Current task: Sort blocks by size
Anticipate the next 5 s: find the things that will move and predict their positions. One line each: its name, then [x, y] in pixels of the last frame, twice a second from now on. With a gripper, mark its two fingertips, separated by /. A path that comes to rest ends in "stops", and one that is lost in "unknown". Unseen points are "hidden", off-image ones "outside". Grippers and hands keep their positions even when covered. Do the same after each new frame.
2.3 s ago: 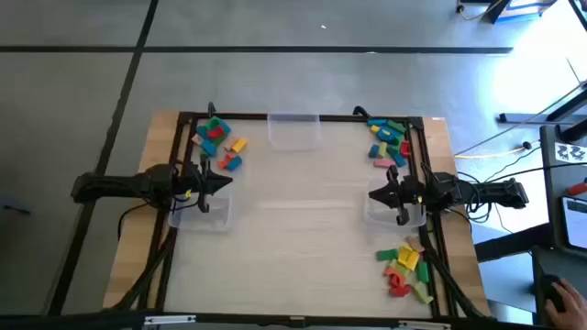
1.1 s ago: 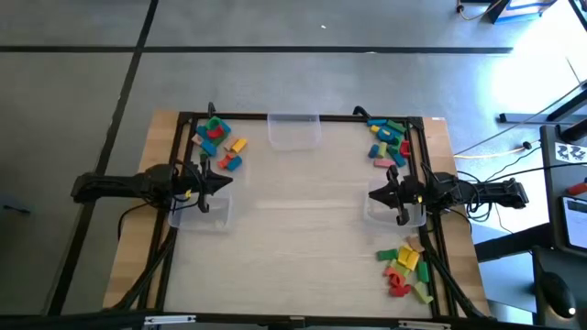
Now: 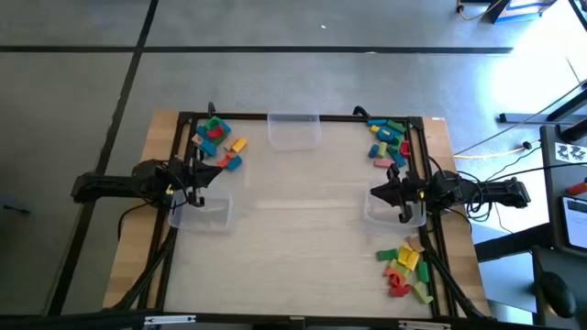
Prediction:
robot's left gripper: [222, 169]/[222, 169] [214, 163]/[214, 163] [220, 167]/[220, 167] [243, 170]/[243, 170] [254, 164]/[254, 164] stops
robot's right gripper: [371, 193]/[370, 192] [368, 186]/[368, 184] [359, 208]/[359, 206] [375, 236]/[376, 234] [389, 252]/[390, 250] [386, 259]/[387, 244] [381, 264]/[380, 246] [381, 259]/[380, 251] [372, 246]/[372, 237] [381, 206]/[385, 198] [386, 196]/[391, 191]

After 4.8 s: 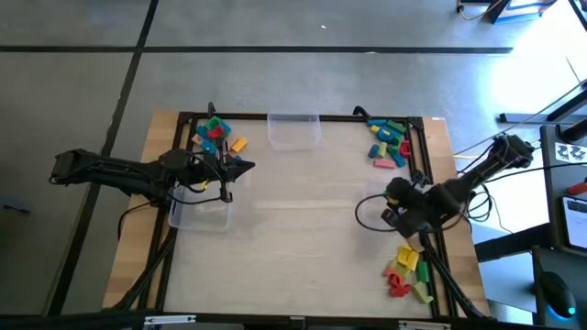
yellow arch block: [405, 254] [405, 254] [405, 254] hidden hidden hidden hidden hidden hidden [395, 190] [395, 194]
green rectangular block: [423, 271] [423, 271] [423, 271] [423, 271] [423, 271] [423, 271] [423, 274] [424, 283] stops
robot's right gripper: [385, 195]/[390, 189] [385, 197]/[392, 191] [383, 209]/[393, 199] [382, 238]/[390, 227] [398, 263]/[405, 250] [401, 269]/[407, 257] [401, 262]/[402, 260] [405, 264]/[406, 262] [393, 230]/[394, 228] [387, 199]/[389, 197] [390, 204]/[391, 202]

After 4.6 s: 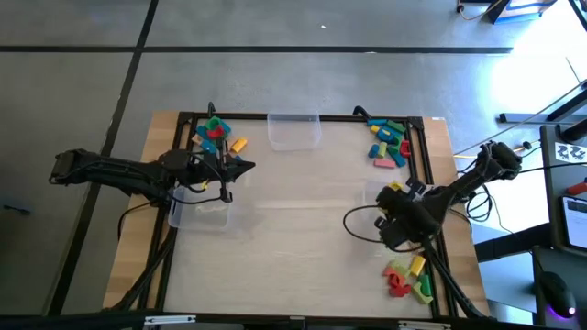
robot's right gripper: [388, 198]/[390, 196] [389, 204]/[391, 202] [382, 215]/[389, 207] [385, 253]/[391, 242] [392, 276]/[398, 265] [394, 275]/[398, 267] [393, 268]/[396, 264] [395, 268]/[397, 265] [393, 262]/[395, 259] [383, 228]/[385, 225] [380, 200]/[382, 198]

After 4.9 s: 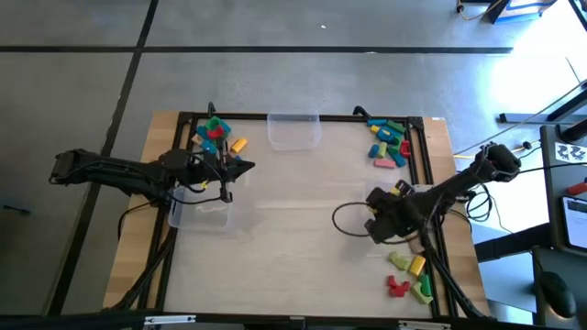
robot's right gripper: [379, 204]/[381, 201] [383, 195]/[387, 192] [382, 218]/[390, 209] [393, 252]/[402, 242] [393, 259]/[404, 247] [389, 262]/[400, 250] [395, 264]/[406, 254] [397, 259]/[401, 255] [394, 253]/[394, 252] [393, 257]/[394, 257] [402, 265]/[406, 260]

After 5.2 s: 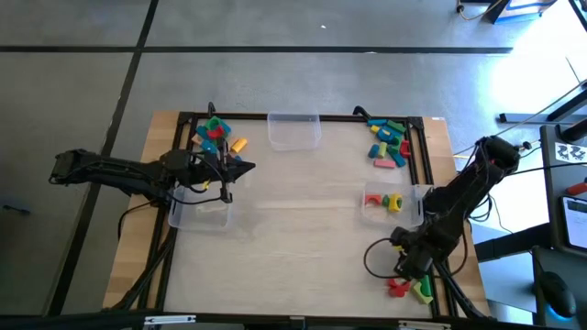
light green arch block: hidden hidden hidden hidden [390, 232] [389, 197] hidden [405, 199] stops
robot's right gripper: [406, 264]/[411, 256] [406, 262]/[408, 258] [407, 262]/[408, 260] [405, 264]/[406, 262] [392, 218]/[393, 216] [403, 189]/[405, 188] [404, 192]/[412, 186] [390, 169]/[402, 162] [381, 139]/[393, 133] [374, 123]/[386, 119] [373, 127]/[385, 125]

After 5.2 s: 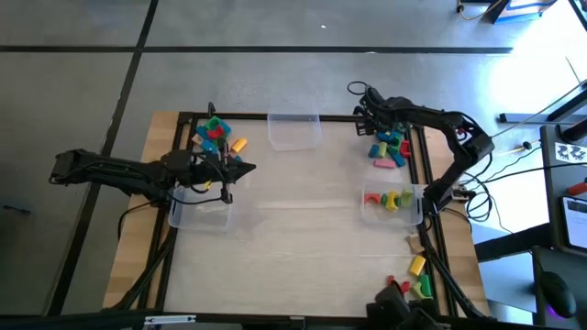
blue arch block: [385, 136] [385, 136] [385, 136] hidden hidden hidden hidden hidden hidden [374, 211] [374, 211]
robot's right gripper: [373, 129]/[384, 128] [375, 133]/[383, 131] [378, 132]/[381, 132] [382, 134]/[385, 133] [378, 145]/[381, 144] [370, 180]/[372, 178] [372, 194]/[374, 193] [376, 194]/[379, 192] [372, 194]/[380, 187] [378, 157]/[389, 151] [390, 137]/[400, 133]

